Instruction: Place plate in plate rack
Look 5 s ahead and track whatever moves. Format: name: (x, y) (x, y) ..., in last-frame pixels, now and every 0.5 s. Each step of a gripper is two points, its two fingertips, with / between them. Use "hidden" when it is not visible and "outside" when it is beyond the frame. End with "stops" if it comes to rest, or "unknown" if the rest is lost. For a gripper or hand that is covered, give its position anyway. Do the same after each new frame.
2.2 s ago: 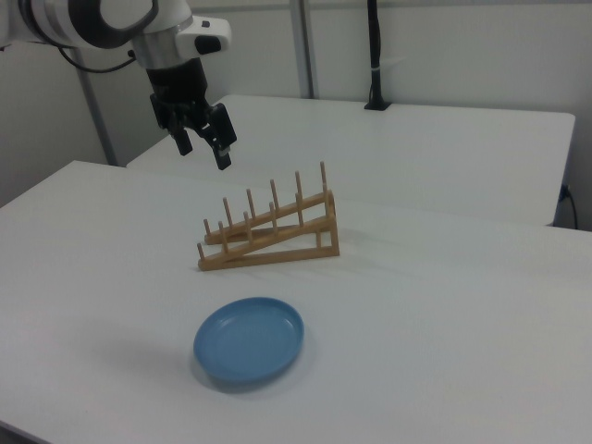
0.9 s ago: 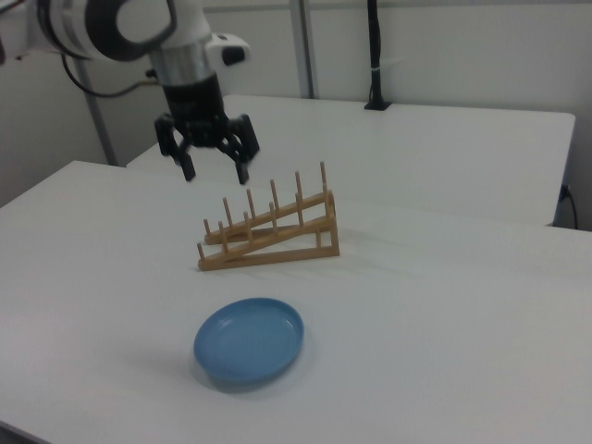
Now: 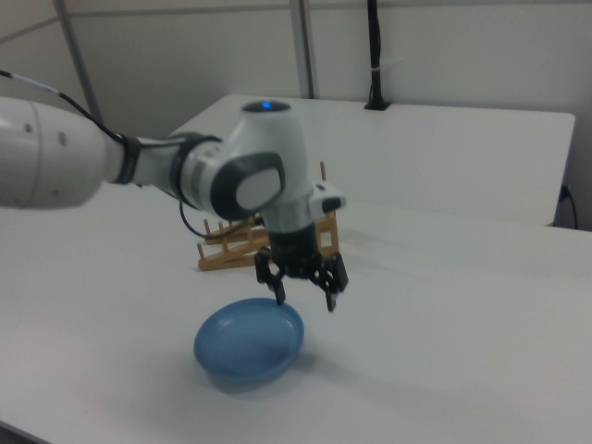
blue plate: (249, 340) (249, 340) (247, 335) (244, 323) (247, 317) (247, 314) (246, 316) (246, 315) (247, 313) (247, 311) (254, 287)
gripper: (331, 307)/(284, 301) (337, 338)/(293, 330) (314, 342)/(286, 333) (297, 340)/(283, 335) (287, 315)/(282, 314) (276, 266)/(275, 265) (287, 320)/(266, 312) (300, 345)/(270, 332) (286, 340)/(280, 336) (286, 335)/(281, 332) (288, 321)/(283, 319)

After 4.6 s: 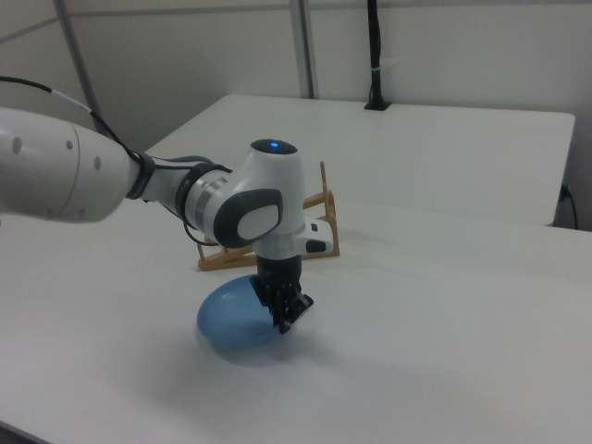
blue plate: (247, 311) (254, 284) (262, 257) (260, 228) (253, 196) (246, 165) (242, 169) (239, 183) (239, 200) stops
gripper: (286, 333)/(281, 330) (288, 319)/(284, 317) (301, 274)/(299, 273) (292, 194)/(290, 193) (265, 139)/(263, 140) (253, 142)/(251, 142) (243, 154)/(242, 155) (242, 162)/(241, 163) (245, 170)/(240, 174) (249, 164)/(232, 175) (229, 160)/(211, 155)

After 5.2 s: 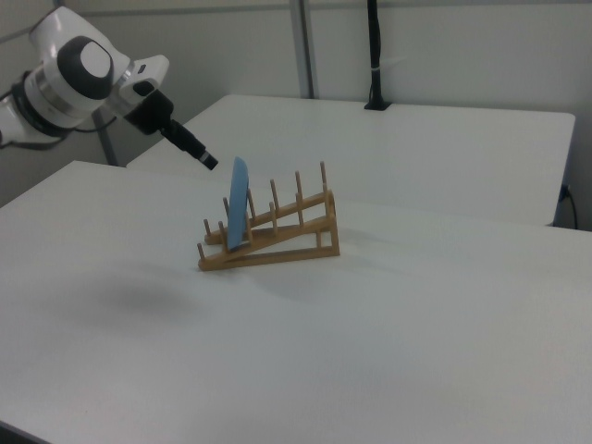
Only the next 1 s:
gripper: (216, 164)/(201, 154) (164, 180)/(158, 162) (181, 177)/(157, 164)

